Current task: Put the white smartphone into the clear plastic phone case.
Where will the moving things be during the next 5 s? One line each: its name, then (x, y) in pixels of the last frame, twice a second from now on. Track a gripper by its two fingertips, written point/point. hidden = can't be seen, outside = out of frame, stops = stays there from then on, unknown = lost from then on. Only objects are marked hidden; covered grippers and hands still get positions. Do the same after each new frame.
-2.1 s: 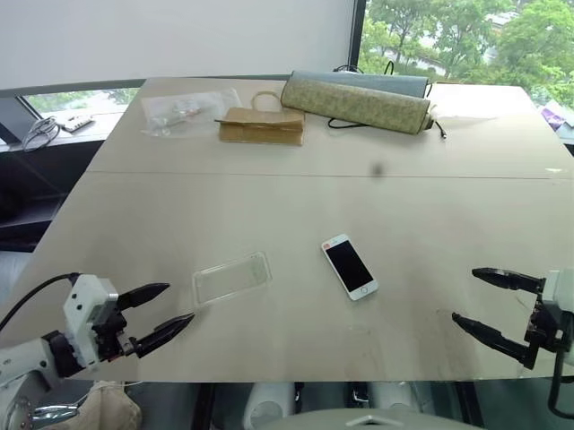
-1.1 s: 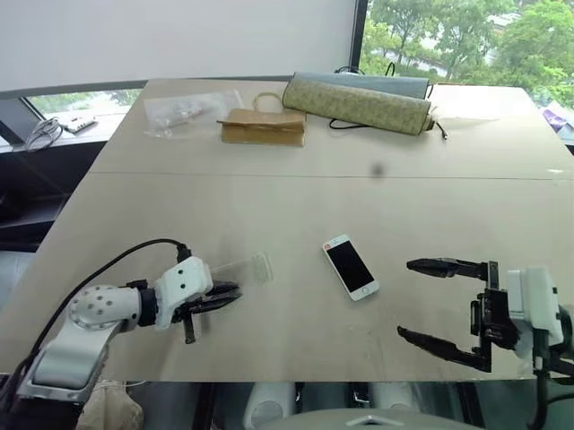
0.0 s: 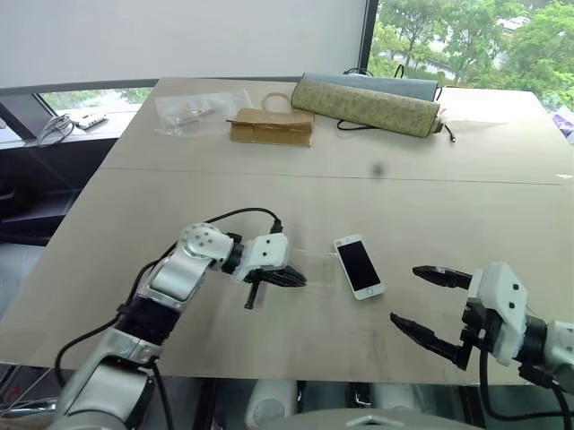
clear plastic phone case: (301, 267) (321, 265) (306, 267) (306, 267) (306, 267) (301, 270) (292, 276) (291, 279) (298, 279) (310, 279) (343, 279)
white smartphone: (360, 267) (365, 263) (363, 262) (363, 262) (363, 262) (359, 262) (370, 255) (385, 245) (384, 245) (383, 246) (381, 254)
left gripper: (306, 279)/(306, 284) (323, 277)/(322, 281) (311, 276)/(310, 280) (300, 263)/(299, 289) (258, 270)/(260, 300) (253, 266)/(259, 295) (257, 270)/(263, 298) (254, 275)/(259, 296) (261, 273)/(264, 285) (274, 272)/(274, 276) (305, 272)/(305, 276)
right gripper: (413, 270)/(390, 314) (410, 267)/(388, 312) (406, 265)/(385, 309) (393, 259)/(367, 290) (384, 264)/(356, 290) (377, 262)/(351, 285) (388, 252)/(368, 278) (402, 240)/(387, 269) (402, 239)/(388, 269) (400, 239)/(389, 271) (398, 240)/(392, 278)

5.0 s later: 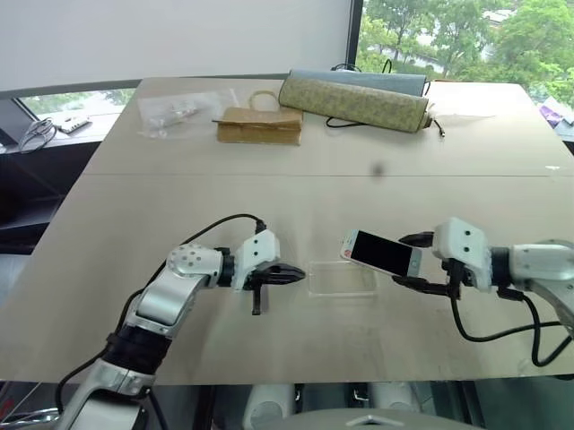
white smartphone: (381, 254) (361, 271) (355, 274) (351, 274) (351, 273) (358, 278) stops
left gripper: (305, 272)/(305, 276) (279, 261)/(288, 305) (280, 260)/(289, 304) (277, 271)/(286, 314) (271, 278)/(279, 322) (270, 278)/(279, 323) (277, 277)/(285, 317) (301, 279)/(304, 296) (308, 285)/(309, 292) (297, 287)/(299, 293) (297, 295)/(298, 299)
right gripper: (398, 240)/(392, 278) (372, 252)/(376, 290) (365, 255)/(370, 292) (361, 256)/(367, 292) (360, 255)/(366, 290) (366, 259)/(375, 297) (358, 259)/(370, 301) (339, 265)/(343, 281) (332, 274)/(332, 279) (327, 281)/(328, 286) (362, 252)/(362, 256)

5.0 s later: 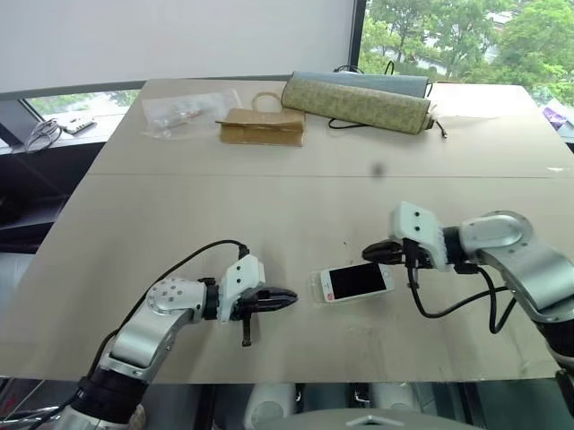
clear plastic phone case: (347, 283) (349, 283) (350, 282) (346, 277) (339, 267) stops
white smartphone: (357, 281) (359, 280) (358, 279) (346, 275) (339, 265) stops
left gripper: (297, 295)/(298, 299) (305, 288)/(305, 292) (313, 281)/(313, 285) (311, 273)/(310, 277) (300, 251)/(302, 262) (306, 238)/(311, 258) (331, 258)/(331, 263) (333, 262)/(333, 266) (335, 264)/(334, 267) stops
right gripper: (362, 252)/(362, 256) (387, 262)/(387, 267) (393, 271)/(393, 275) (380, 269)/(381, 274) (375, 258)/(375, 262) (387, 243)/(387, 248) (379, 244)/(379, 248) (366, 250)/(366, 254) (364, 254)/(364, 259) (362, 256)/(362, 260) (358, 259)/(358, 263)

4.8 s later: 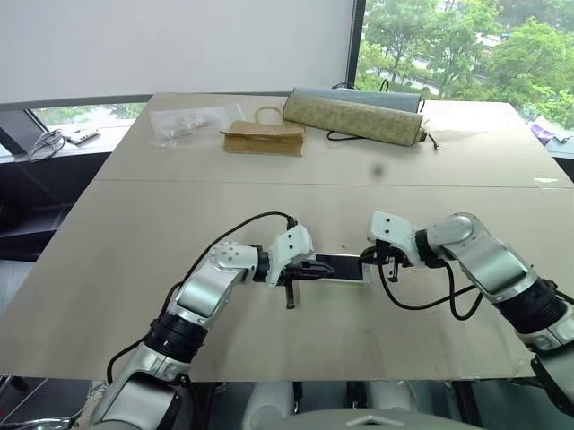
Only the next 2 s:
left gripper: (334, 269)/(333, 272) (335, 267)/(335, 271) (328, 264)/(330, 270) (297, 244)/(309, 264) (263, 241)/(284, 273)
right gripper: (360, 256)/(360, 260) (359, 265)/(359, 269) (375, 274)/(373, 281) (419, 257)/(402, 278) (462, 258)/(431, 290)

